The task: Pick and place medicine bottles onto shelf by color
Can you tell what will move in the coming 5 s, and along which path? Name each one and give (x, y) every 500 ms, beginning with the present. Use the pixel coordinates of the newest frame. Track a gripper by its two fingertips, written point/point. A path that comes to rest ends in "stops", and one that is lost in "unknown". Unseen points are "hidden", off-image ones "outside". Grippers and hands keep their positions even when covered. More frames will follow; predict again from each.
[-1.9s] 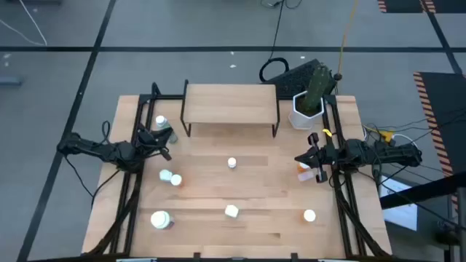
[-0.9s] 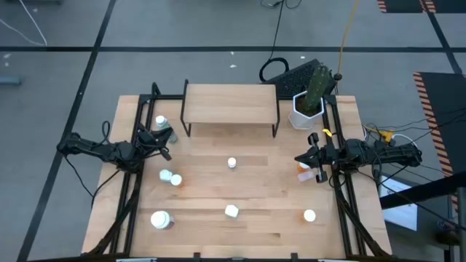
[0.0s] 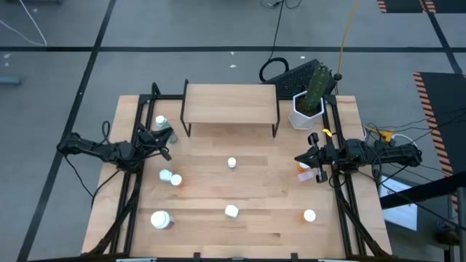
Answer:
robot's left gripper: (172, 128)/(173, 129) (172, 128)/(173, 129) (172, 128)/(173, 129) (172, 128)/(173, 129) (172, 128)/(173, 129) (172, 128)/(173, 129) (174, 130)/(175, 131) (168, 127)/(169, 128) (163, 123)/(172, 126) (162, 126)/(174, 128) (161, 129)/(173, 132)
robot's right gripper: (294, 159)/(294, 159) (294, 159)/(294, 159) (294, 159)/(294, 159) (294, 159)/(294, 159) (294, 159)/(294, 159) (294, 159)/(294, 159) (296, 156)/(296, 156) (293, 146)/(293, 141) (285, 144)/(289, 133) stops

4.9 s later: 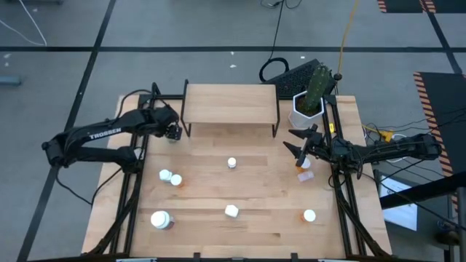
green-capped clear bottle: (170, 135) (170, 136) hidden hidden hidden (194, 84) stops
robot's left gripper: (161, 129)/(173, 132) (164, 131)/(172, 133) (158, 117)/(167, 119) (164, 80)/(174, 83) (187, 74)/(197, 78) (188, 78)/(198, 81) (185, 73)/(195, 78) (161, 89)/(172, 96) (162, 109)/(172, 116) (154, 118)/(166, 123) (153, 116)/(165, 122)

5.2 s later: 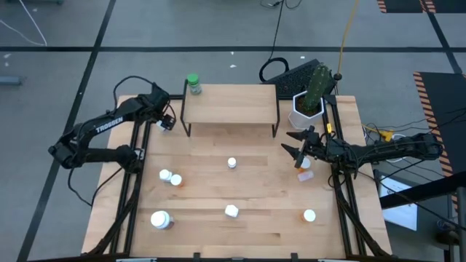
white bottle with blue label: (162, 123) hidden hidden hidden (170, 95) (192, 96) stops
robot's left gripper: (155, 114)/(166, 120) (156, 119)/(166, 124) (157, 120)/(164, 123) (155, 113)/(162, 117) (164, 91)/(172, 97) (190, 91)/(194, 99) (193, 93)/(195, 102) (192, 91)/(195, 101) (184, 88)/(189, 101) (174, 117)/(181, 129) (164, 155)/(166, 169)

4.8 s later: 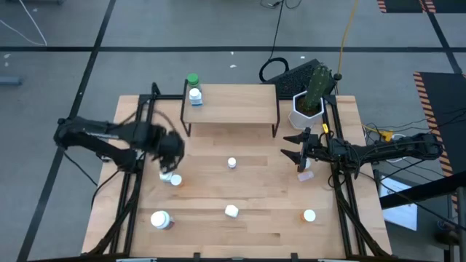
white bottle with blue label: (166, 175) hidden hidden hidden hidden hidden hidden hidden hidden (183, 156) (190, 136)
robot's left gripper: (166, 145)/(171, 158) (163, 162)/(164, 175) (165, 160)/(166, 173) (165, 166)/(165, 180) (164, 168)/(164, 177) (169, 168)/(169, 172) (171, 163)/(173, 176) (173, 164)/(175, 177) (175, 167)/(177, 175) (181, 153)/(182, 161) (194, 115)/(195, 124)

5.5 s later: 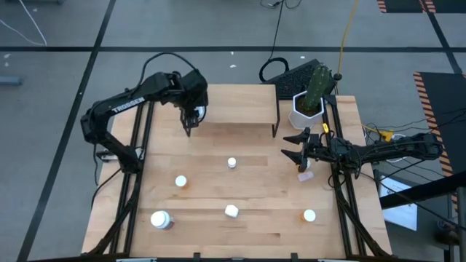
robot's left gripper: (196, 105)/(198, 114) (195, 101)/(196, 113) (189, 97)/(192, 111) (182, 145)/(187, 158) (159, 199)/(169, 210) (153, 213)/(163, 222) (154, 212)/(164, 221) (155, 216)/(164, 226) (149, 216)/(159, 226) (150, 215)/(160, 224) (163, 215)/(169, 230)
robot's right gripper: (282, 151)/(284, 139) (281, 151)/(283, 140) (282, 151)/(284, 139) (281, 151)/(283, 140) (280, 153)/(282, 142) (280, 156)/(281, 144) (281, 161)/(279, 148) (265, 170)/(263, 156) stops

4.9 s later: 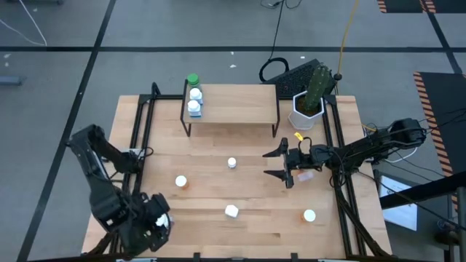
large white bottle: (162, 220) (162, 219) (162, 218) (176, 208) (191, 197) (205, 187) (207, 177) (209, 167) (210, 148) (211, 113) (211, 85)
robot's left gripper: (162, 216)/(169, 230) (162, 212)/(171, 227) (152, 209)/(164, 224) (165, 206)/(172, 217) (185, 188)/(190, 199) (199, 177)/(202, 190) (205, 176)/(208, 188) (205, 175)/(208, 188) (190, 133)/(198, 150) (178, 108)/(186, 123) (178, 105)/(187, 119)
robot's right gripper: (263, 170)/(262, 156) (263, 170)/(262, 156) (263, 170)/(262, 155) (257, 175)/(255, 161) (229, 197)/(225, 181) (210, 194)/(208, 174) (205, 194)/(204, 175) (205, 191)/(204, 177) (207, 133)/(210, 118) (208, 87)/(212, 75) (205, 89)/(208, 78)

